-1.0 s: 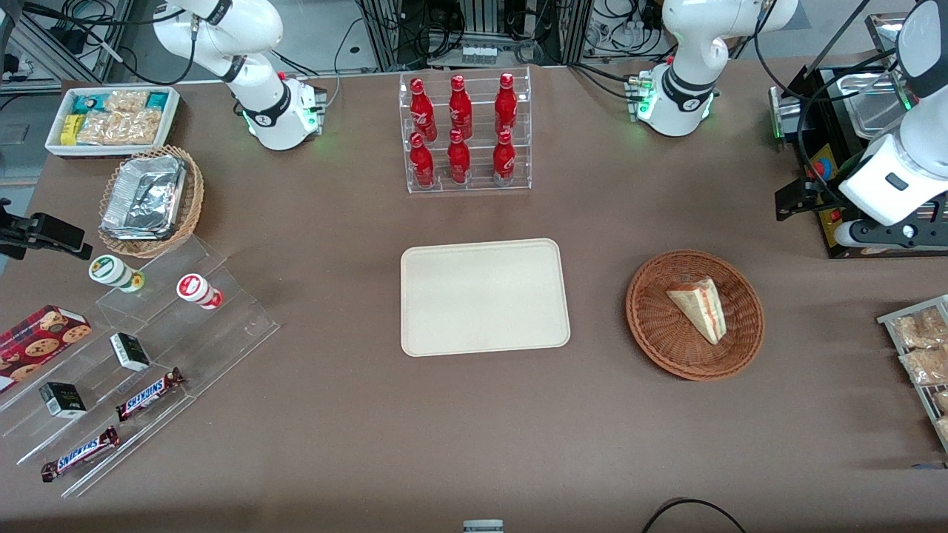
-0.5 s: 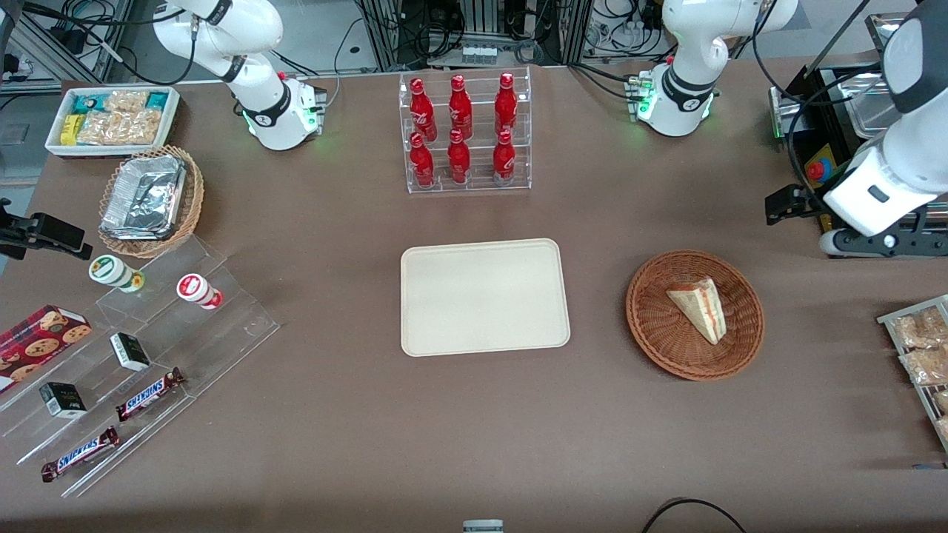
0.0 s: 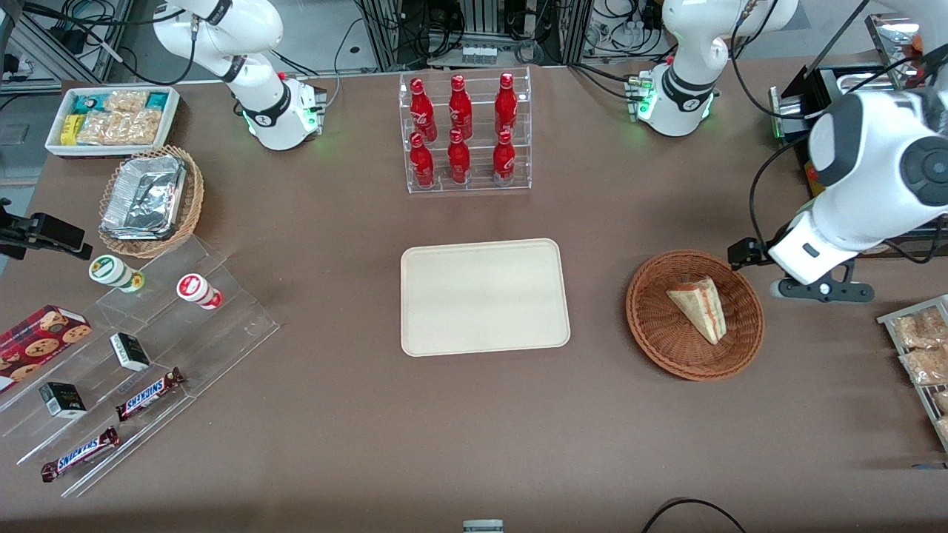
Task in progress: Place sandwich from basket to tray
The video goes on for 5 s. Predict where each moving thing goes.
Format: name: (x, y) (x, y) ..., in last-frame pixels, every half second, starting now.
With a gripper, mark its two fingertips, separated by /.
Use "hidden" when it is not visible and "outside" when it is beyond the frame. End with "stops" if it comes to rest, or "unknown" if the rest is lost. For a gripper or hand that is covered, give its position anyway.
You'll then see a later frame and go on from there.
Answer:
triangular sandwich: (701, 308) (701, 308) (701, 308) (701, 308) (701, 308) (702, 308) (704, 310) (666, 315) (610, 316) (538, 315) (504, 310)
gripper: (735, 266)/(787, 269) (712, 288)/(758, 288) (690, 304)/(726, 285) (692, 305)/(722, 281) (686, 304)/(716, 280) (691, 298)/(704, 287) (707, 295)/(712, 291) (675, 297)/(681, 294) (601, 291)/(608, 290) (530, 294)/(537, 292) (485, 290)/(491, 289)

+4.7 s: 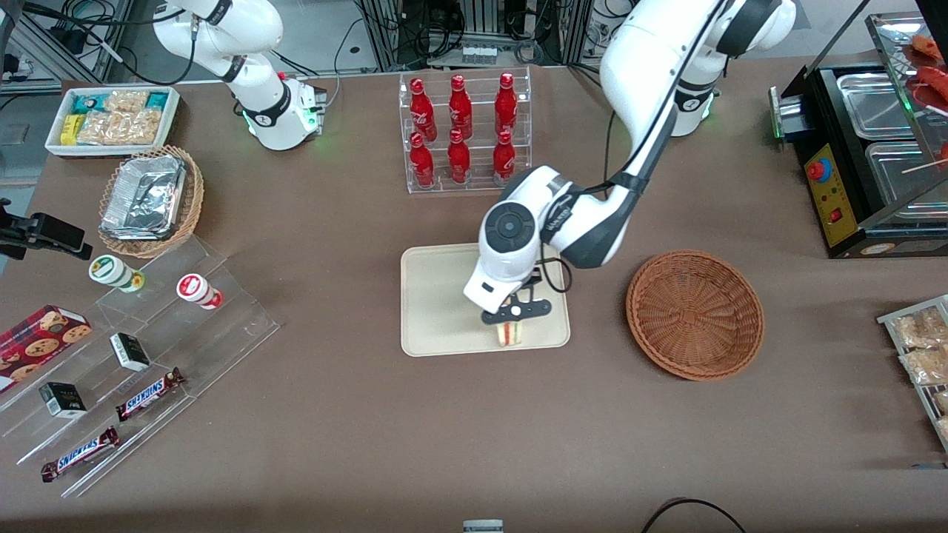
triangular sandwich: (508, 314) (501, 307) (494, 301) stops
gripper: (504, 293)/(510, 291) (482, 289)/(489, 287) (486, 282)/(493, 281) (486, 280)/(492, 279) (463, 283)/(495, 275) (487, 276)/(534, 266) (585, 302)/(634, 292) (664, 281)/(718, 279) (703, 258)/(759, 259) (729, 248)/(785, 251) (763, 218)/(822, 223)

